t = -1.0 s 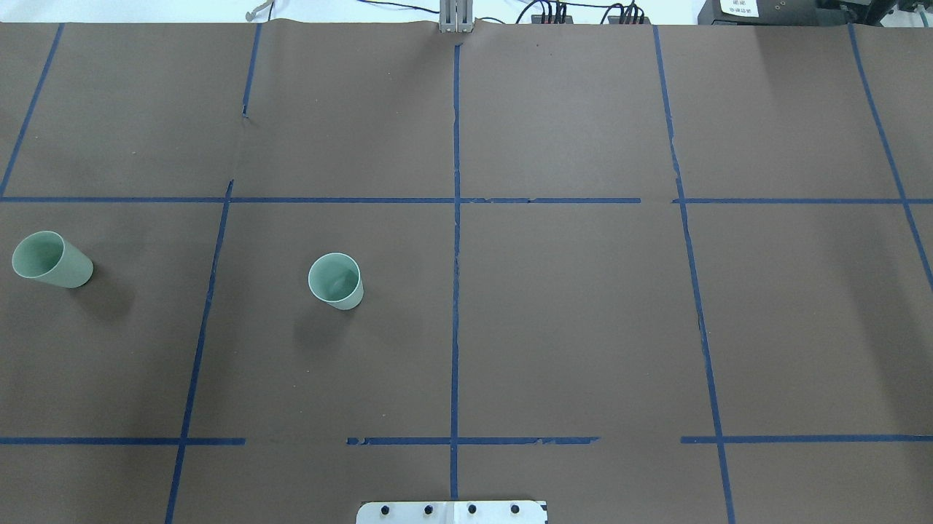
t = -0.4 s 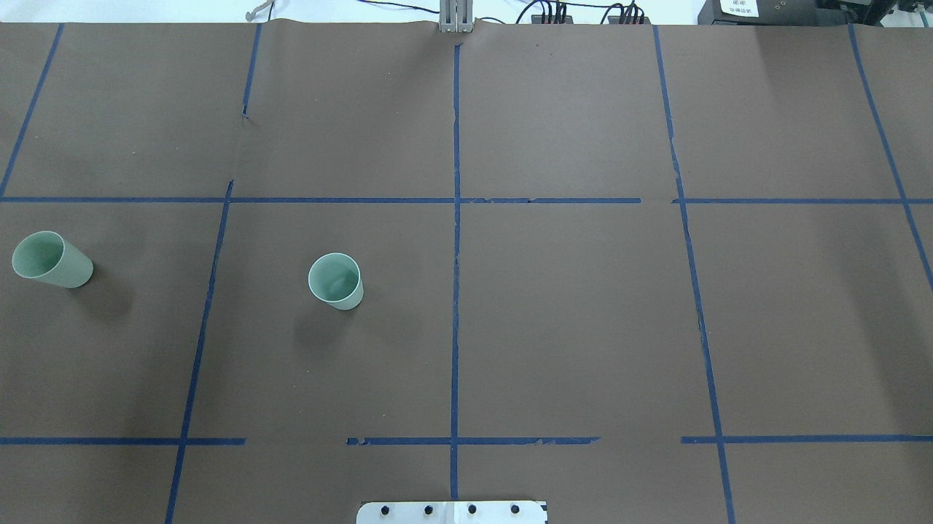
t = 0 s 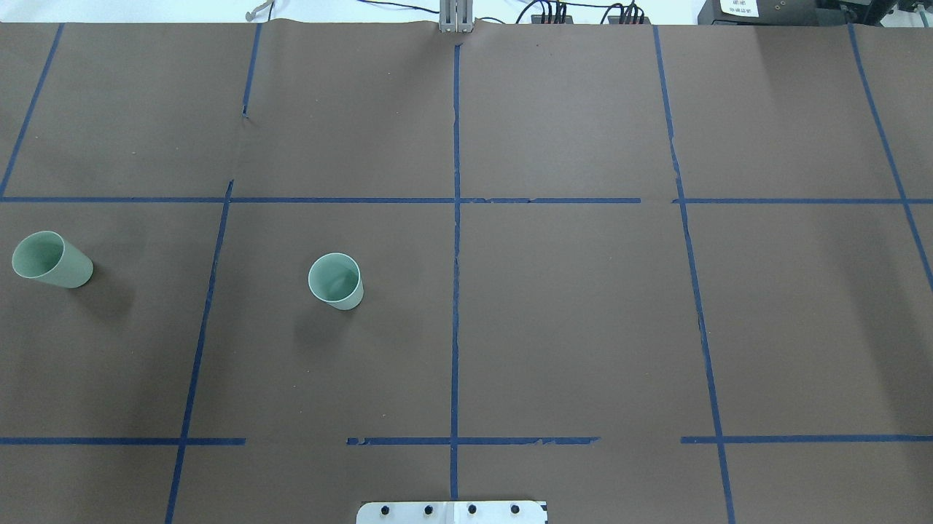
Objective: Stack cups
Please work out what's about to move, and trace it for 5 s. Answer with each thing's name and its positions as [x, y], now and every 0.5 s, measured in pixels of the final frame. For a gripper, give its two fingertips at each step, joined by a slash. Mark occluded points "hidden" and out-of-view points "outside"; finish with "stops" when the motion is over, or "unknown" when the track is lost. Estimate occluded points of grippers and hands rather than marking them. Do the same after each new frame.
pale green cup: [53, 261] [53, 261] [53, 261] [53, 261] [53, 260] [60, 248] [85, 220] [170, 226] [256, 232] [301, 244] [316, 260]
black robot gripper: outside outside [8, 225]/[0, 226] [30, 239]/[8, 241] [37, 252]/[19, 253] [35, 245]/[27, 247] [59, 219]/[52, 221] [146, 228]/[139, 230] [233, 238]/[227, 239] [281, 245]/[273, 245] [297, 251]/[286, 249]

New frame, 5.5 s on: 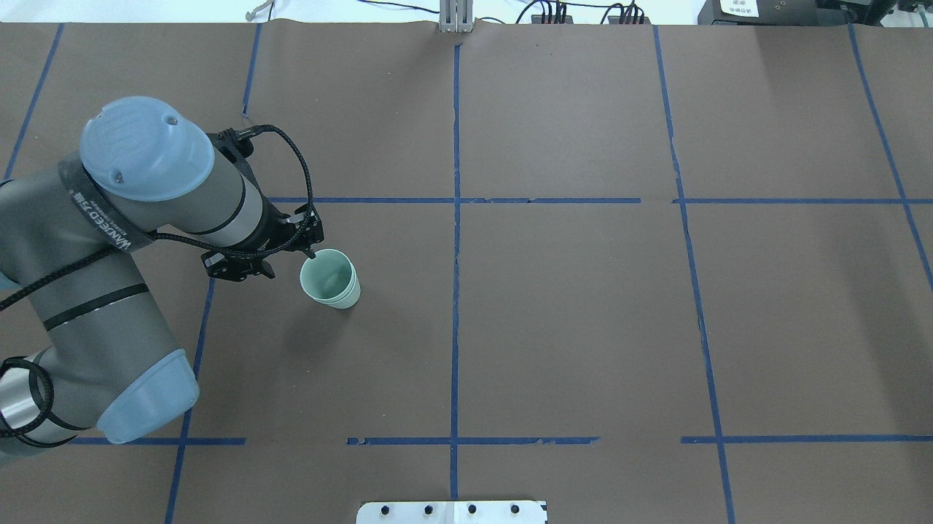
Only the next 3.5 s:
black robot gripper: [313, 256]/[299, 253] [312, 247]/[282, 246] [255, 238]/[224, 235] [137, 227]/[106, 221] outside outside outside outside

